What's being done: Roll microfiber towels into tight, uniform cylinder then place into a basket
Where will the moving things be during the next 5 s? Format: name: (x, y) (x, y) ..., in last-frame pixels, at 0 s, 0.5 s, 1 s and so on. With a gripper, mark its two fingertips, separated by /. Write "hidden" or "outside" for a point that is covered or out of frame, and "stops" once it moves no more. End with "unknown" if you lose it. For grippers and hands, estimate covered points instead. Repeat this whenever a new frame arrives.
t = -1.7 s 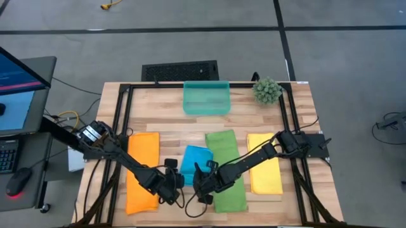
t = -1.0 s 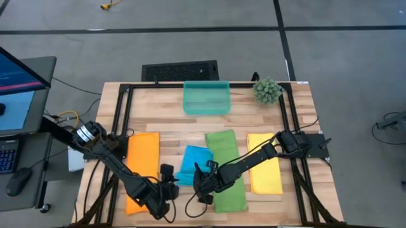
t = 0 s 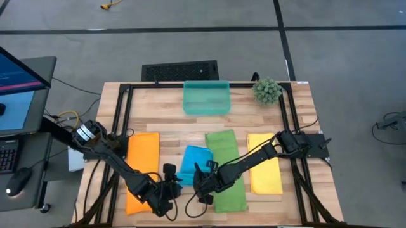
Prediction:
robot's left gripper: (183, 179)/(182, 186) (182, 176)/(182, 182) (182, 176)/(182, 183) (181, 177)/(181, 182) (182, 178)/(182, 178) stops
robot's right gripper: (203, 184)/(203, 183) (203, 184)/(203, 183) (203, 184)/(203, 183) (203, 184)/(203, 183) (203, 184)/(203, 183) (203, 185)/(203, 183) (203, 185)/(203, 183) (202, 189)/(203, 182) (207, 193)/(206, 184) (218, 186)/(217, 178) (231, 172)/(232, 164)

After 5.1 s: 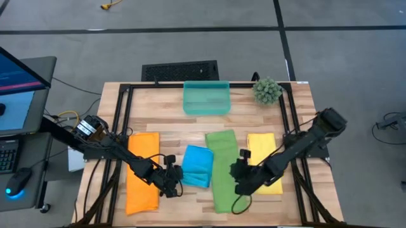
robot's right gripper: (228, 175)/(229, 168) (219, 180)/(219, 174) (211, 195)/(210, 183) (209, 196)/(206, 186) (205, 193)/(202, 182) (206, 192)/(203, 182) (205, 183)/(204, 173) (204, 180)/(205, 179) (205, 186)/(205, 186) (204, 188)/(204, 188) (204, 191)/(204, 190)

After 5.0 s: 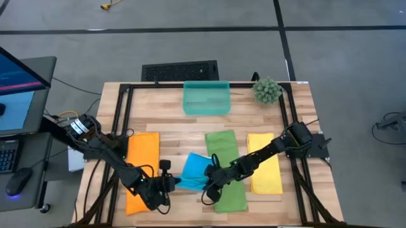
blue microfiber towel: (195, 173) (193, 175) (194, 177) (194, 178) (195, 179) (196, 178) (197, 178) (195, 182) (193, 184) stops
robot's left gripper: (181, 180)/(181, 180) (176, 184)/(176, 184) (177, 186)/(177, 187) (178, 185)/(177, 193) (183, 194)/(181, 200) (184, 183)/(184, 189) (184, 186)/(184, 186) (180, 195)/(180, 195) stops
robot's right gripper: (204, 191)/(204, 190) (204, 192)/(204, 192) (205, 193)/(205, 192) (206, 192)/(206, 192) (205, 192)/(206, 191) (206, 193)/(206, 192) (206, 194)/(206, 193) (207, 203)/(206, 195) (208, 210)/(205, 201) (207, 208)/(203, 201) (205, 207)/(201, 200)

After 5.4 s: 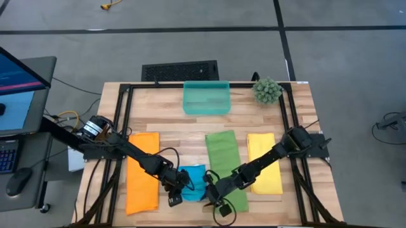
blue microfiber towel: (192, 183) (189, 181) (187, 179) (186, 178) (185, 177) (185, 176) (185, 175) (187, 173) (190, 172) (190, 176) (188, 182)
robot's left gripper: (179, 197)/(179, 197) (179, 197)/(179, 197) (179, 197)/(179, 198) (179, 196)/(179, 198) (179, 193)/(179, 200) (180, 193)/(179, 200) (184, 195)/(182, 202) (180, 182)/(180, 188) (181, 181)/(181, 184) (181, 185)/(181, 186) (180, 198)/(180, 199)
robot's right gripper: (204, 205)/(201, 199) (200, 199)/(198, 193) (197, 188)/(197, 183) (198, 188)/(198, 183) (198, 187)/(198, 183) (198, 187)/(198, 183) (198, 186)/(198, 181) (198, 187)/(198, 183) (199, 189)/(199, 184) (200, 192)/(199, 187) (203, 206)/(200, 196)

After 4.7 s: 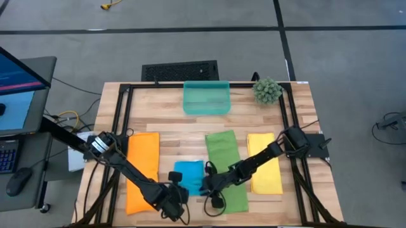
blue microfiber towel: (189, 178) (187, 184) (187, 185) (187, 185) (188, 186) (188, 187) (189, 187) (189, 188) (189, 190) stops
robot's left gripper: (181, 193)/(181, 193) (180, 199)/(180, 199) (179, 200)/(179, 200) (179, 200)/(179, 200) (182, 201)/(182, 201) (182, 203)/(182, 203) (180, 202)/(180, 202) (175, 203)/(175, 205) (175, 196)/(173, 204) (175, 204)/(173, 212) (176, 198)/(174, 205)
robot's right gripper: (201, 198)/(200, 192) (203, 211)/(198, 200) (201, 203)/(196, 194) (201, 204)/(196, 194) (201, 206)/(197, 197) (199, 204)/(195, 195) (196, 201)/(196, 200) (196, 206)/(196, 205) stops

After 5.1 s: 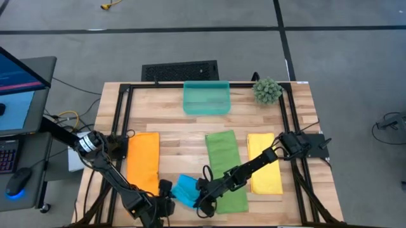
robot's left gripper: (177, 197)/(175, 205) (180, 193)/(179, 201) (184, 187)/(183, 195) (184, 188)/(183, 195) (183, 191)/(182, 196) (182, 192)/(181, 196) stops
robot's right gripper: (195, 208)/(195, 207) (196, 207)/(196, 206) (197, 208)/(197, 207) (197, 209)/(197, 207) (196, 209)/(196, 205) (196, 210)/(196, 203) (200, 204)/(200, 197) (207, 206)/(204, 197) (206, 212)/(202, 204) (205, 212)/(201, 203) (200, 200)/(198, 192)

